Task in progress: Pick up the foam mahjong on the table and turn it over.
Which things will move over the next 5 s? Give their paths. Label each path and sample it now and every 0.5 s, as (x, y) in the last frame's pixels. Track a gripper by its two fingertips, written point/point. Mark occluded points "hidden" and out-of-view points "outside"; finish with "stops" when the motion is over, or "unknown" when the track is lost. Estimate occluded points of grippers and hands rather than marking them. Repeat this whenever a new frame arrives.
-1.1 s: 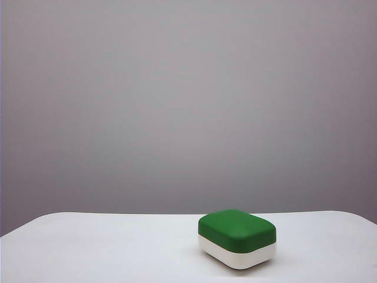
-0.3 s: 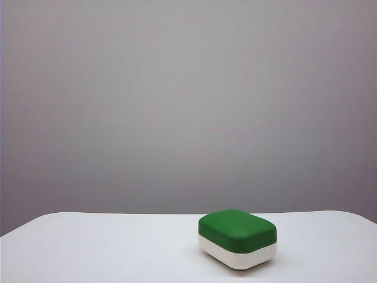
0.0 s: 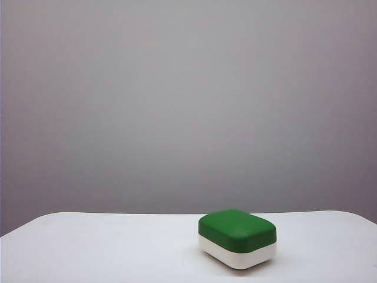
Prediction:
green and white foam mahjong tile: (237, 238) (237, 238) (237, 238) (237, 238) (256, 227) (293, 209) (286, 225) (254, 235) stops
robot's left gripper: outside (49, 58)/(49, 58) (114, 98)/(114, 98) (122, 91)/(122, 91) (125, 102)/(125, 102) (125, 102)/(125, 102) (121, 111)/(121, 111) (118, 118)/(118, 118) (94, 94)/(94, 94) outside outside
robot's right gripper: outside (337, 111)/(337, 111) (269, 167)/(294, 187) (247, 206)/(278, 234) (252, 219)/(254, 221) (309, 203)/(312, 202) (263, 220)/(277, 214) (208, 187)/(223, 192) (275, 145)/(275, 145) (314, 79)/(314, 80) (361, 48)/(361, 49)

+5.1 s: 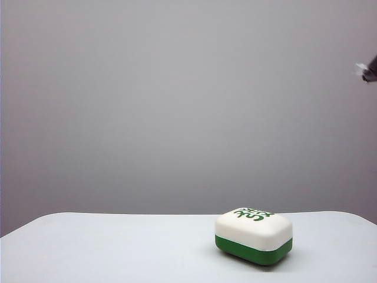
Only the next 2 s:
robot's right gripper: (369, 65)/(370, 65) outside outside outside outside

